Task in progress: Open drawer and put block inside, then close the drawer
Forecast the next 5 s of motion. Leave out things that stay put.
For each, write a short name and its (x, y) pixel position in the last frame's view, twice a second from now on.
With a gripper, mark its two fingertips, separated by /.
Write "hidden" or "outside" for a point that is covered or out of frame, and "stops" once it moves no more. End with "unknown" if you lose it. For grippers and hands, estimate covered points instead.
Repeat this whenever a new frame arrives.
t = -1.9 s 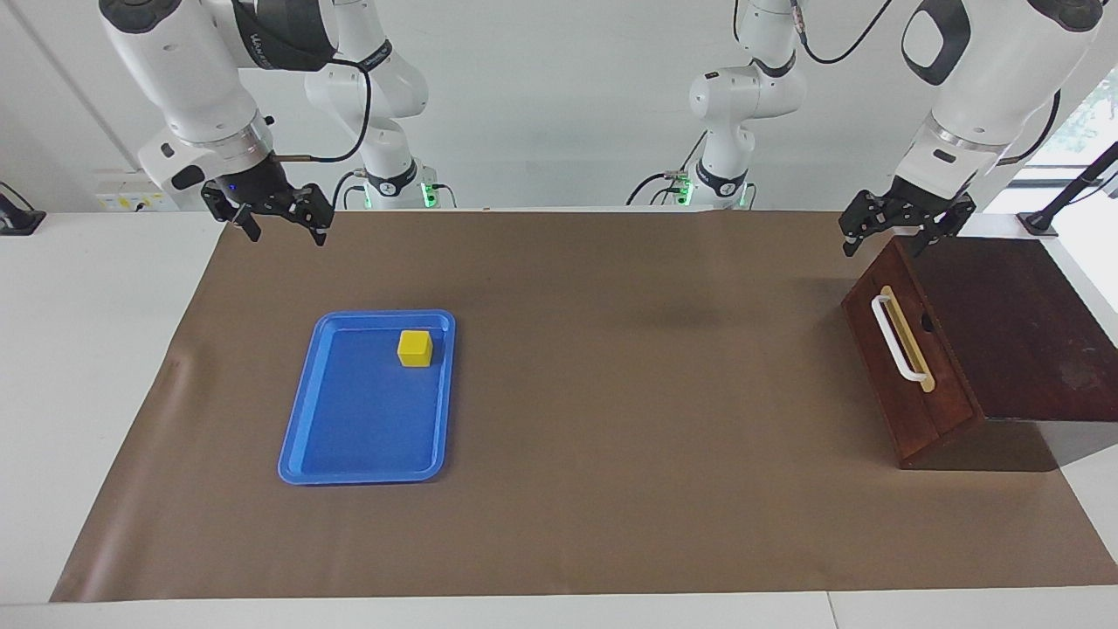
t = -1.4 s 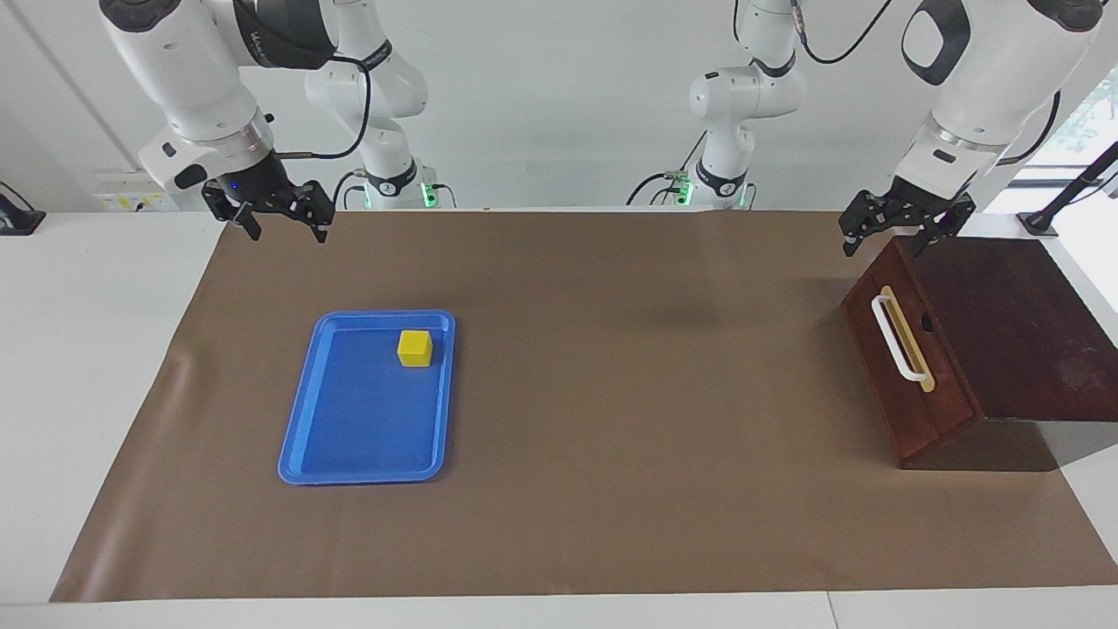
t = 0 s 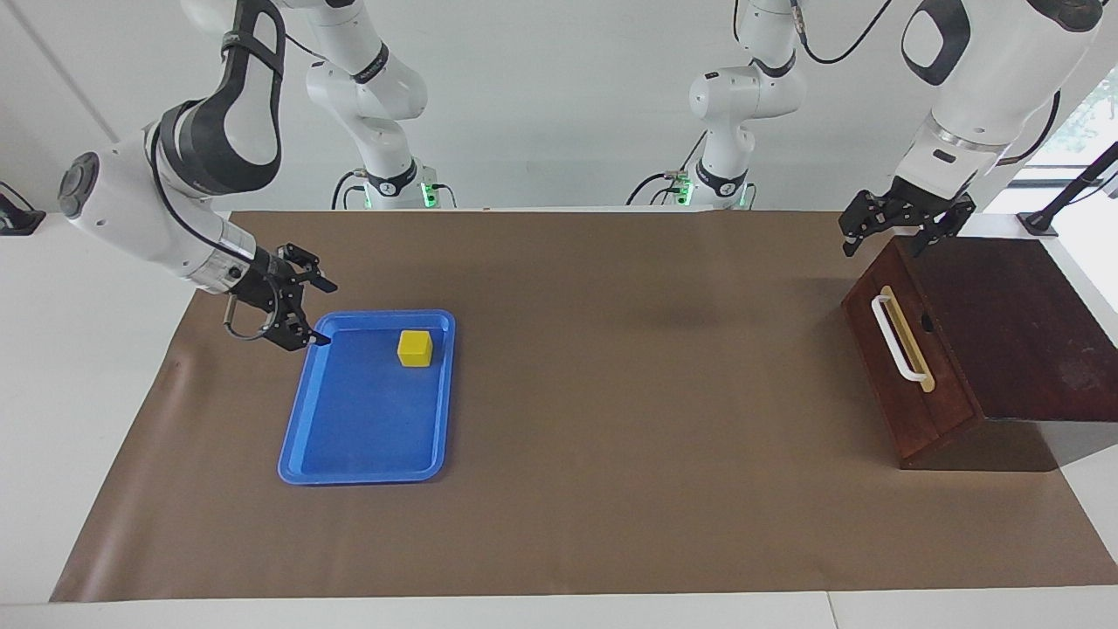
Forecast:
wooden drawer with white handle: (957, 349) (957, 349) (957, 349) (957, 349) (957, 349) (957, 349) (957, 349) (957, 349) (948, 349) (930, 349) (907, 348)
robot's left gripper: (852, 251)/(912, 251) (852, 251)/(912, 251) (851, 250)/(910, 250) (858, 257)/(921, 252) (832, 309)/(894, 301) (840, 333)/(899, 325) (853, 347)/(910, 337) (843, 351)/(898, 342) (834, 358)/(889, 348) (799, 365)/(852, 355) (774, 364)/(829, 357)
robot's right gripper: (337, 296)/(329, 344) (369, 304)/(357, 350) (381, 311)/(369, 355) (387, 327)/(375, 371) (399, 329)/(389, 372) (409, 330)/(399, 372) (415, 334)/(405, 374) (418, 338)/(408, 374) (419, 345)/(413, 369) (417, 348)/(411, 371) (409, 353)/(402, 378)

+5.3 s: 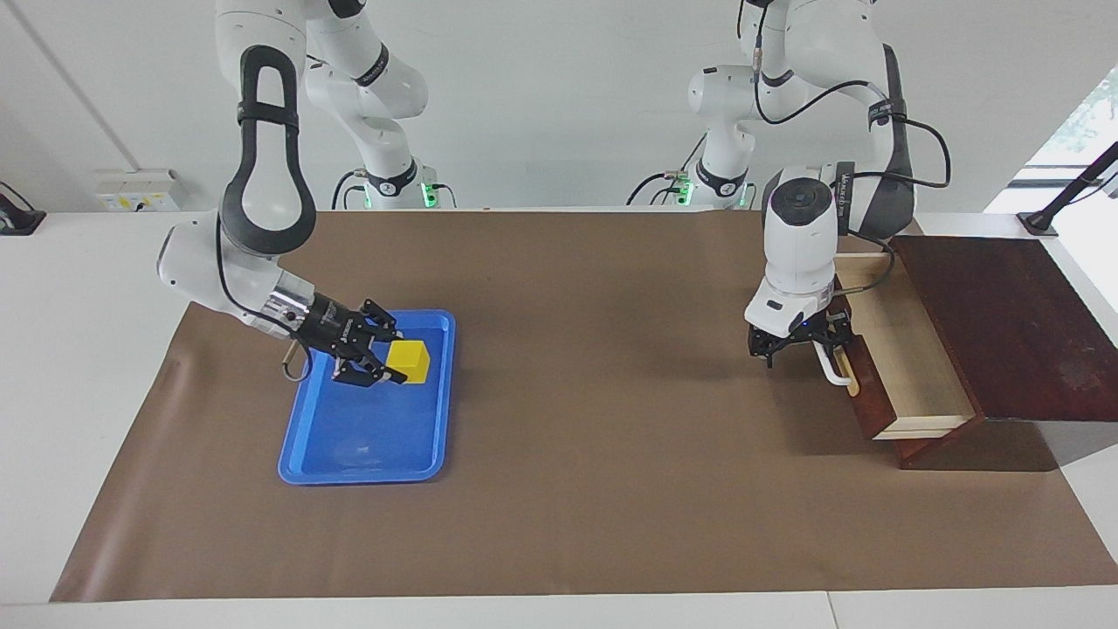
yellow block: (407, 362) (538, 351) (623, 342) (655, 338) (663, 333) (667, 330) (668, 331) (669, 334) (667, 337) (666, 337) (678, 333)
robot's left gripper: (771, 364)/(825, 357) (758, 363)/(812, 357) (775, 347)/(832, 335) (783, 361)/(812, 324) (774, 368)/(770, 320) (735, 368)/(714, 321) (712, 358)/(689, 312) (686, 347)/(668, 302) (686, 346)/(671, 308) (685, 347)/(675, 321) (686, 347)/(675, 321)
robot's right gripper: (443, 349)/(437, 377) (551, 339)/(549, 367) (629, 332)/(628, 361) (647, 330)/(651, 357) (655, 325)/(661, 351) stops

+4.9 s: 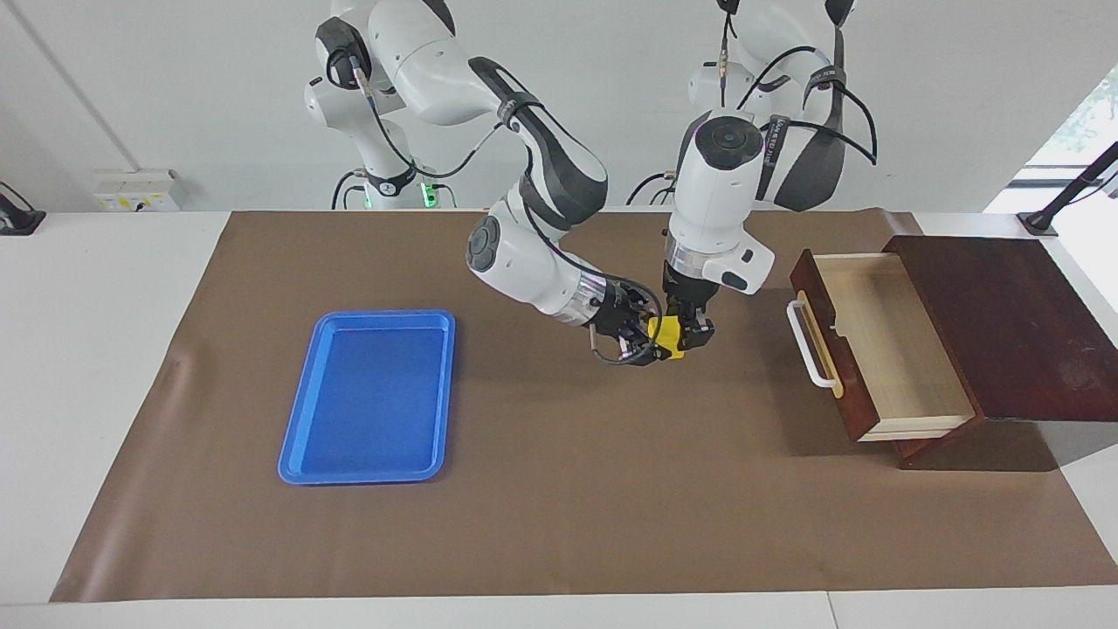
yellow block: (666, 337) (711, 321) (758, 306) (858, 299) (893, 303) (885, 315) (877, 326) (870, 330) stops
robot's left gripper: (686, 347)/(675, 321) (688, 345)/(677, 319) (778, 315)/(761, 288) (882, 308)/(866, 280) (913, 315)/(898, 288) (906, 326)/(891, 300) (899, 339)/(884, 314) (893, 341)/(879, 316) (892, 346)/(873, 312) (874, 328)/(852, 283) (779, 319)/(763, 275)
robot's right gripper: (662, 329)/(666, 356) (657, 324)/(661, 366) (622, 336)/(625, 382) (516, 317)/(537, 353) (404, 296)/(443, 319) (348, 268)/(400, 280) (317, 246)/(373, 252) (292, 247)/(349, 253) stops

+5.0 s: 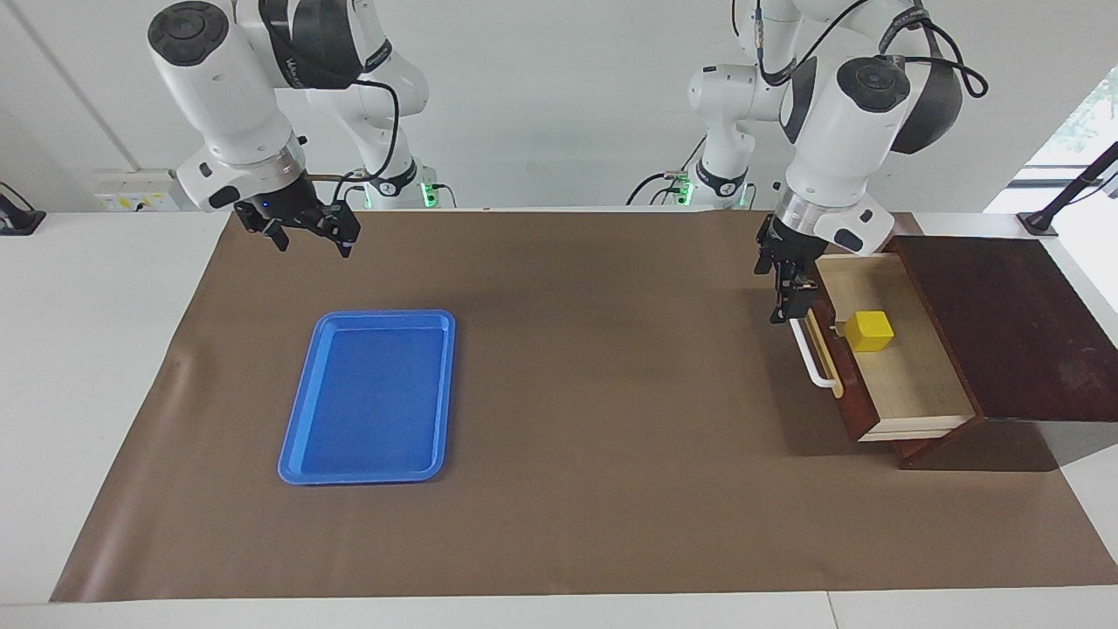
yellow block: (868, 330) (868, 330) (868, 330) (876, 329) (906, 328) hidden hidden hidden hidden hidden hidden
wooden drawer with white handle: (882, 348) (882, 348) (882, 348) (888, 344) (914, 344) (946, 349) (956, 349) stops
robot's left gripper: (779, 319)/(763, 275) (770, 336)/(758, 293) (818, 343)/(806, 300) (831, 343)/(821, 299) (868, 342)/(853, 299) (917, 339)/(894, 297) (930, 337)/(904, 296) (931, 335)/(907, 294) (913, 310)/(911, 269) (868, 277)/(904, 255) (832, 248)/(885, 243)

